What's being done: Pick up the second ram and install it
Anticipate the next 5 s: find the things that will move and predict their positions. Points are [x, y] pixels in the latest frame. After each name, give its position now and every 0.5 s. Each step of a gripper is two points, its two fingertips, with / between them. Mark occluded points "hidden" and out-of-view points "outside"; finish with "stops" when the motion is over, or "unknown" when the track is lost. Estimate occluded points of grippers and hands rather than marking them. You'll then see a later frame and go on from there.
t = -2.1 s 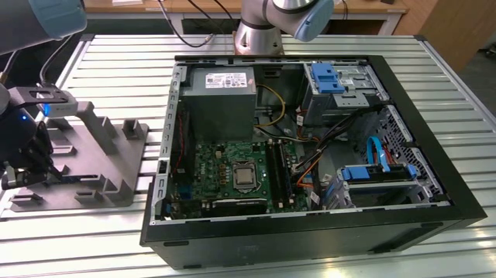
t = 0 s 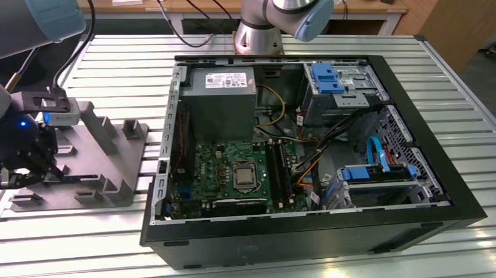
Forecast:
gripper: [62, 183]/[61, 183] [62, 183]/[61, 183] [63, 180]/[60, 187] [64, 177]/[59, 190] [65, 177]/[60, 190] [68, 178]/[63, 190] [71, 180]/[66, 192] [71, 180]/[67, 193] [71, 180]/[67, 193] [71, 181]/[67, 192] [70, 185]/[69, 188]

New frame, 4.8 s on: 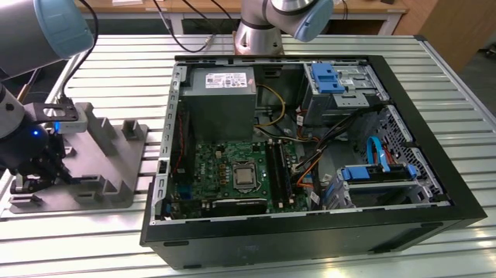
RAM stick: [64, 181] [64, 181] [64, 181] [64, 181] [63, 181] [61, 179] [60, 178] [59, 177] stops
gripper: [70, 184]/[68, 189] [70, 186]/[69, 187] [70, 186]/[69, 187] [70, 186]/[69, 187] [69, 185]/[69, 187] [67, 183]/[66, 185] [66, 182]/[65, 184] [65, 181]/[64, 183] stops

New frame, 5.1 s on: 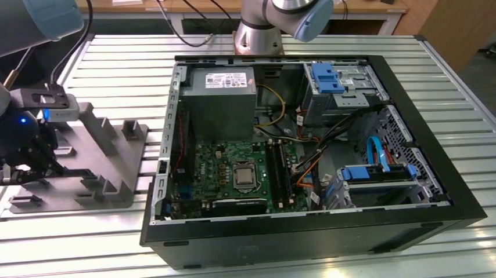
RAM stick: [56, 174] [55, 172] [54, 171] [53, 170] [52, 169] [51, 168] [50, 167] [49, 166] [48, 165] stops
gripper: [62, 178]/[62, 180] [61, 177]/[61, 179] [60, 176]/[60, 178] [60, 175]/[59, 177] [59, 174]/[58, 176] [58, 173]/[57, 175] [57, 172]/[56, 174] [56, 171]/[55, 173] [55, 170]/[54, 172] stops

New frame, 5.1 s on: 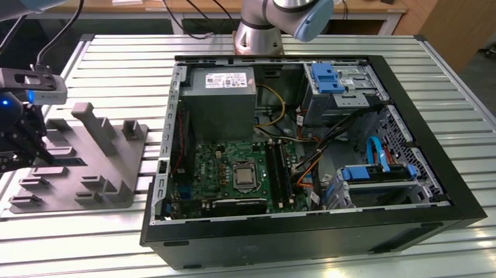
RAM stick: [46, 162] [44, 161] [43, 159] [42, 158] [41, 157] [40, 155] [38, 154] [37, 153] [36, 152] stops
gripper: [52, 168]/[51, 170] [50, 166]/[50, 168] [49, 165]/[48, 167] [48, 164]/[47, 166] [47, 163]/[46, 165] [45, 162]/[44, 164] [44, 160]/[43, 162] [42, 159]/[42, 161] [41, 158]/[40, 160] stops

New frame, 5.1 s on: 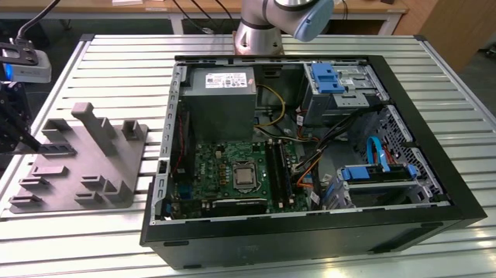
RAM stick: [33, 149] [30, 146] [26, 144] [22, 139] [16, 134] [8, 126] [6, 120] [9, 116] [11, 112] [13, 108] [25, 107]
gripper: [38, 155]/[37, 157] [36, 153]/[35, 155] [32, 150]/[31, 152] [28, 146]/[27, 148] [21, 141]/[20, 143] [13, 133]/[12, 135] [2, 123]/[0, 125] outside outside [12, 115]/[10, 117] [29, 114]/[28, 116]

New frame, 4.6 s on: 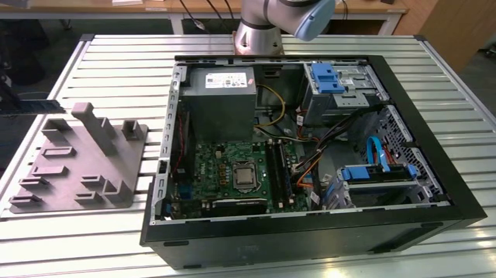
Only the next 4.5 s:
RAM stick: [14, 107] [28, 107] [44, 106] [61, 106] [79, 106] [97, 105] [115, 105] [132, 105] [145, 105] [161, 105]
gripper: [15, 115]/[14, 117] [33, 114]/[31, 116] [50, 113]/[49, 115] [67, 112]/[66, 114] [84, 112]/[83, 114] [101, 111]/[101, 113] [118, 110]/[117, 112] [134, 110]/[134, 112] [151, 110]/[151, 112] [167, 110]/[167, 112]

